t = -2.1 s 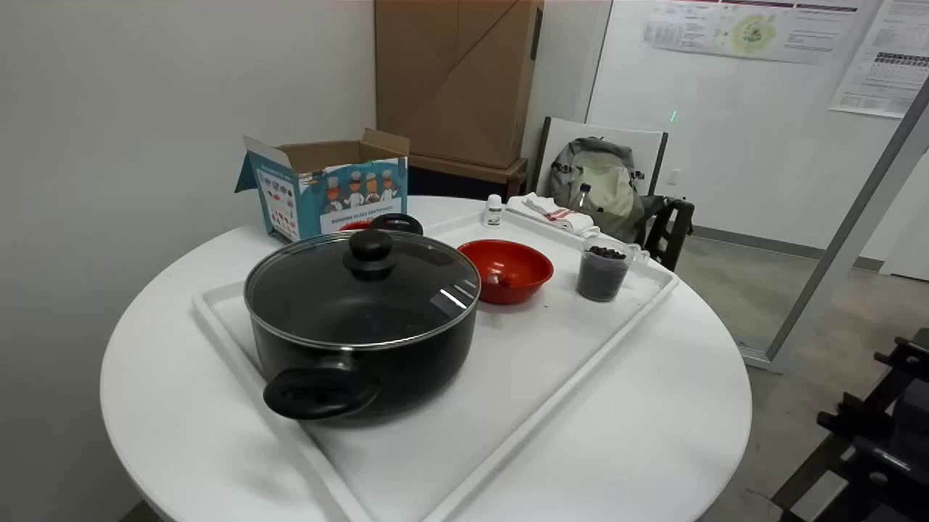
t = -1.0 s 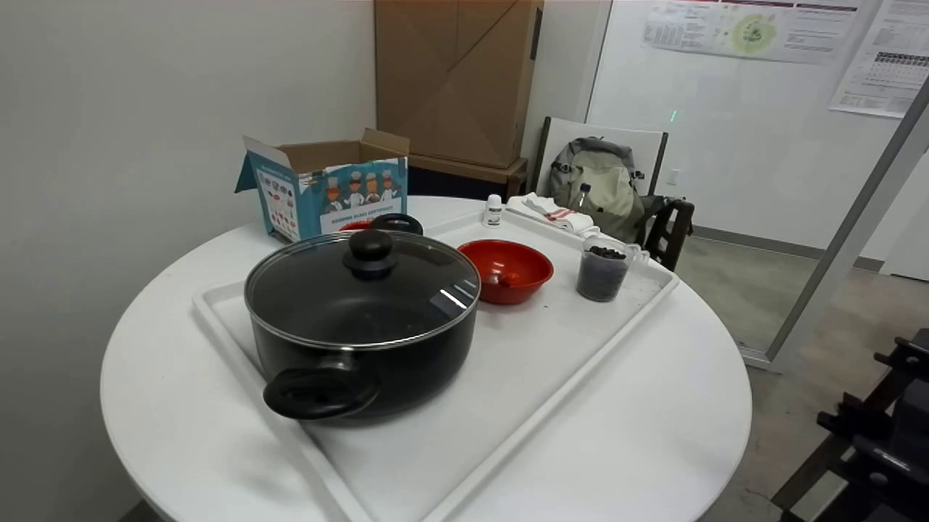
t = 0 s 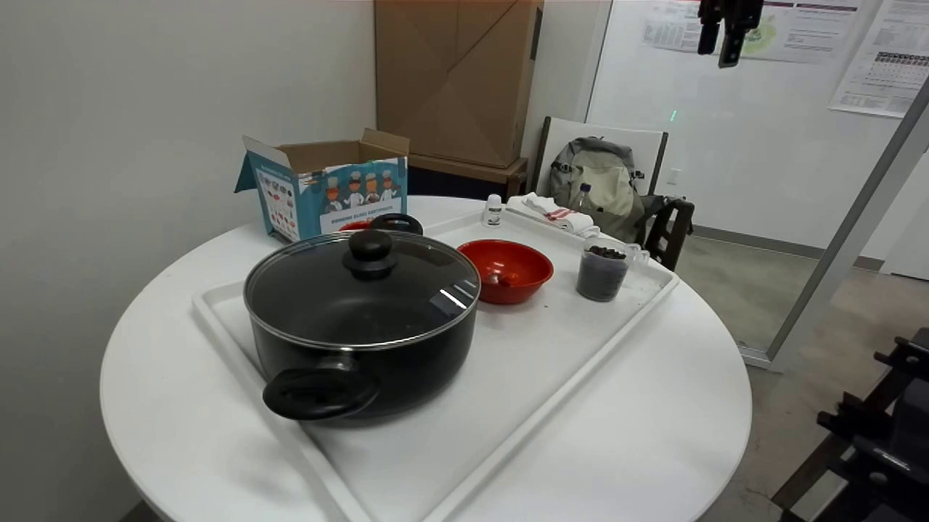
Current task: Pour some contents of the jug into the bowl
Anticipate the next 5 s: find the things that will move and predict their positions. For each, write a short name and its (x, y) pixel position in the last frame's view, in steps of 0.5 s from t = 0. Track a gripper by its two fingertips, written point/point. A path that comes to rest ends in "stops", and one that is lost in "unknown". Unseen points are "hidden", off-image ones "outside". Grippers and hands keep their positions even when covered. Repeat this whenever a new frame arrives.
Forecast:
gripper: (704, 56)/(725, 69) (675, 118)/(696, 131) (668, 157)/(694, 173) (655, 173)/(682, 191) (649, 177)/(676, 197) (646, 191)/(679, 214) (645, 192)/(675, 216) (638, 206)/(665, 230) (633, 216)/(657, 239) (629, 226)/(653, 250) (627, 232)/(649, 254)

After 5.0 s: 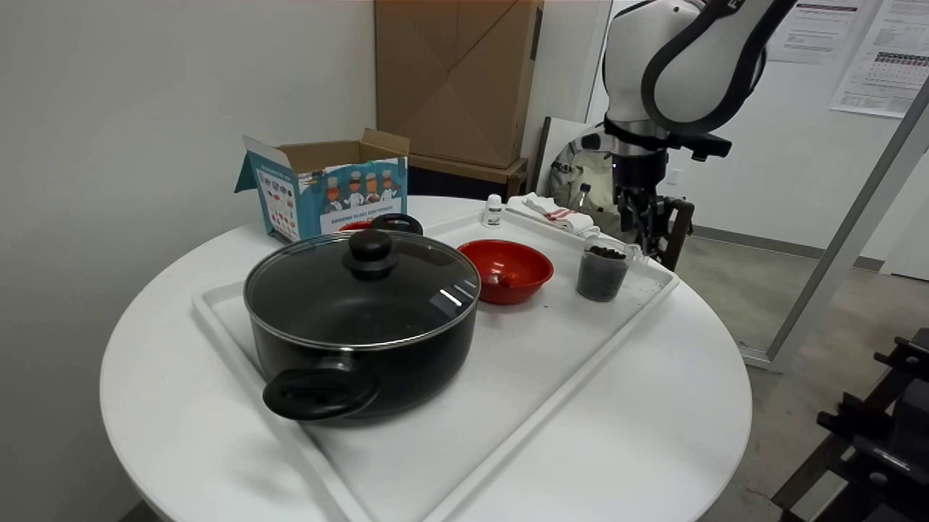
clear plastic measuring jug: (605, 268) (603, 267) (595, 262) (593, 242) (585, 211) (573, 193) (549, 182) (544, 180) (546, 183) (546, 187) (545, 193)
gripper: (627, 232)/(649, 254) (628, 242)/(638, 252) (627, 244)/(634, 251) (625, 229)/(631, 237) (613, 188)/(619, 196) (601, 164)/(608, 173) (570, 145)/(579, 153) (557, 141)/(569, 150) (561, 162)/(574, 169) (548, 141)/(562, 148) (537, 135)/(551, 141)

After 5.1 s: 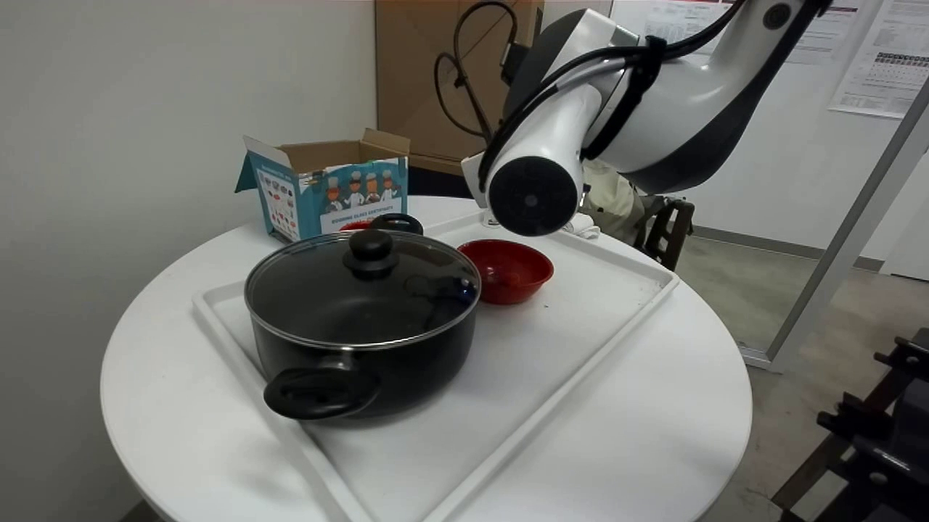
clear plastic measuring jug: (544, 194) (541, 199) (545, 204) (555, 200) (565, 198) (582, 203) (596, 214) (602, 230) (608, 245) stops
gripper: (532, 132)/(546, 138) (518, 125)/(533, 130) (532, 134)/(547, 140) (566, 150)/(578, 158) (580, 159)/(591, 167) (607, 170)/(614, 178) (628, 193)/(631, 200) (629, 217)/(632, 224) (633, 221)/(638, 233) (623, 203)/(633, 226) (623, 182)/(622, 202)

